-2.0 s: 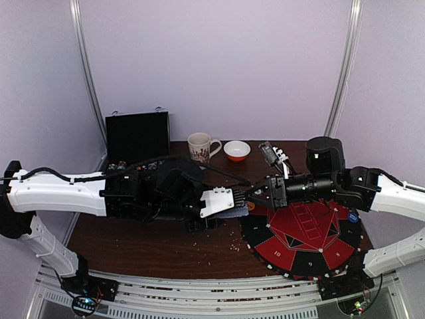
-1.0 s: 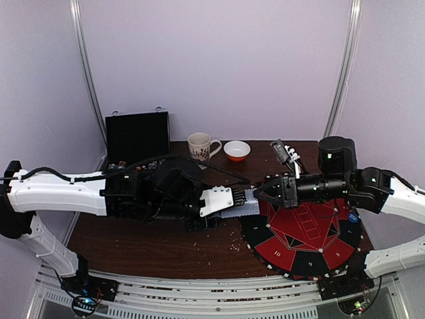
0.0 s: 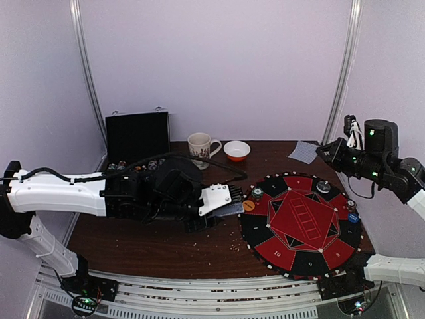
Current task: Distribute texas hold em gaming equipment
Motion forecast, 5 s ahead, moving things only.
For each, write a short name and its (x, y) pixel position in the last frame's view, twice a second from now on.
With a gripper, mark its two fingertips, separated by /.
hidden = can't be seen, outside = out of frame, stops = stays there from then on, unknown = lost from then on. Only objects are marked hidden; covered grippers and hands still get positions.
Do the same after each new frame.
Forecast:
deck of blue-backed playing cards: (226, 205) (216, 197) (207, 191) (201, 186) (198, 183) (198, 183) (197, 183) (197, 182) (203, 172) (210, 167) (211, 168)
blue-backed playing card: (304, 152) (311, 155) (319, 161) (325, 170) (328, 178) (332, 187) (337, 197) (336, 197) (325, 202) (313, 206) (310, 209)
blue-backed playing card: (226, 203) (216, 196) (207, 190) (201, 185) (198, 182) (198, 182) (197, 182) (197, 182) (203, 171) (210, 167) (211, 167)
left gripper: (241, 193)/(226, 213) (229, 183)/(217, 207) (218, 176)/(209, 201) (210, 172)/(203, 198) (206, 169)/(200, 195) (205, 169)/(200, 195) (205, 169)/(199, 195) (205, 168)/(199, 195) (211, 158)/(206, 185) (216, 153)/(212, 180) (218, 154)/(214, 181)
right gripper: (316, 150)/(317, 152) (322, 152)/(323, 154) (329, 158)/(329, 160) (334, 166)/(335, 168) (335, 173)/(336, 175) (338, 181)/(339, 183) (340, 190)/(341, 192) (340, 190)/(341, 192) (331, 194)/(332, 196) (321, 199)/(323, 201) (318, 201)/(320, 203)

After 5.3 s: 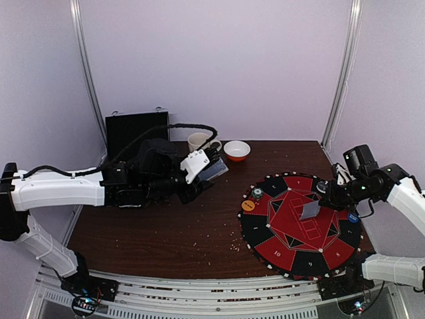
deck of blue-backed playing cards: (211, 168) (211, 170) (211, 171) (211, 171) (211, 172) (213, 177) stops
blue-backed playing card: (310, 210) (312, 213) (314, 217) (318, 220) (329, 219) (337, 218) (337, 218) (340, 217) (329, 218) (295, 222) (262, 226)
blue-backed playing card: (211, 167) (211, 169) (211, 170) (211, 170) (211, 171) (213, 176) stops
left gripper: (218, 154)/(214, 181) (218, 156)/(214, 183) (218, 157)/(214, 184) (218, 157)/(214, 184) (219, 158)/(215, 185) (221, 163)/(216, 189) stops
right gripper: (318, 203)/(319, 205) (320, 206)/(321, 208) (322, 209)/(323, 211) (324, 212)/(326, 214) (333, 210)/(335, 212) (338, 210)/(340, 211) (339, 210)/(341, 211) (341, 209)/(343, 210) (331, 210)/(333, 212) (301, 215)/(302, 217) (270, 219)/(272, 222)

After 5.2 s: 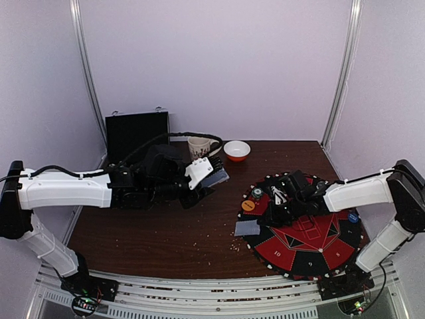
blue-backed playing card: (212, 175) (214, 177) (215, 178) (215, 178) (215, 178) (216, 177) (228, 186) (247, 203) (256, 211) stops
right gripper: (257, 221)/(258, 224) (247, 191)/(249, 195) (238, 161)/(240, 166) (222, 166)/(225, 174) (218, 171)/(220, 176) (217, 173)/(219, 176) (226, 169)/(227, 172) (236, 164)/(237, 166) (252, 182)/(254, 184) (265, 203)/(268, 206) (254, 208)/(260, 210)

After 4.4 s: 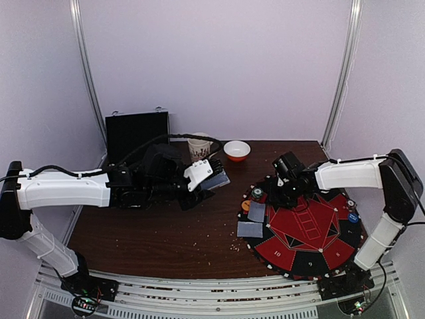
blue-backed playing card: (256, 211) (256, 211) (256, 211) (256, 212) (257, 212) (257, 212) (260, 214) (284, 213) (328, 222) (348, 232) (349, 236)
right gripper: (266, 202)/(269, 205) (255, 208)/(261, 209) (248, 212)/(256, 212) (248, 213)/(257, 213) (262, 209)/(268, 211) (266, 204)/(270, 210) (266, 205)/(269, 210) (292, 206)/(294, 208) (338, 216)/(339, 218) (358, 227)/(359, 230) (357, 229)/(360, 235)

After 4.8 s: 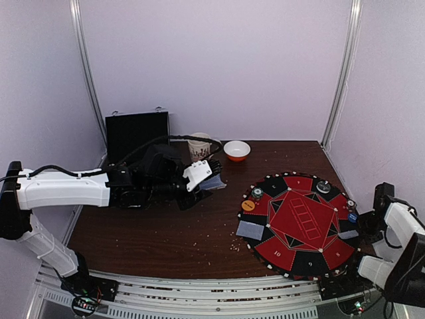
deck of blue-backed playing cards: (209, 181) (209, 181) (209, 181) (209, 181) (209, 181) (209, 183) (208, 185) (207, 188) (207, 190) stops
left gripper: (220, 166)/(212, 192) (220, 166)/(212, 192) (220, 166)/(212, 192) (220, 166)/(212, 192) (220, 166)/(212, 192) (218, 168)/(211, 193) (215, 171)/(210, 196) (213, 174)/(208, 198) (213, 176)/(207, 199) (214, 178)/(207, 201) (214, 180)/(207, 203)
right gripper: (358, 230)/(359, 233) (357, 228)/(361, 237) (344, 207)/(353, 220) (334, 224)/(342, 233) (336, 227)/(345, 237) (310, 212)/(317, 222) (264, 193)/(268, 202) (217, 174)/(219, 182) (210, 178)/(212, 184) (207, 184)/(208, 188) (203, 189)/(204, 192)

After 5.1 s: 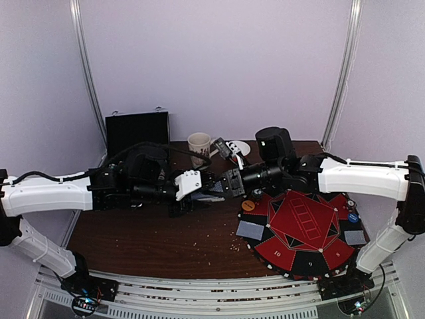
blue-backed playing card: (210, 189) (213, 184) (217, 185) (236, 194) (253, 204) (250, 213) (247, 222) (245, 229) stops
right gripper: (203, 189)/(204, 192) (214, 180)/(214, 182) (222, 183)/(223, 185) (244, 192)/(244, 194) (261, 201)/(262, 203) (259, 210)/(260, 212) (257, 218)/(258, 221) (250, 215)/(251, 218) (229, 178)/(229, 184) (214, 176)/(215, 183) (207, 181)/(208, 188)

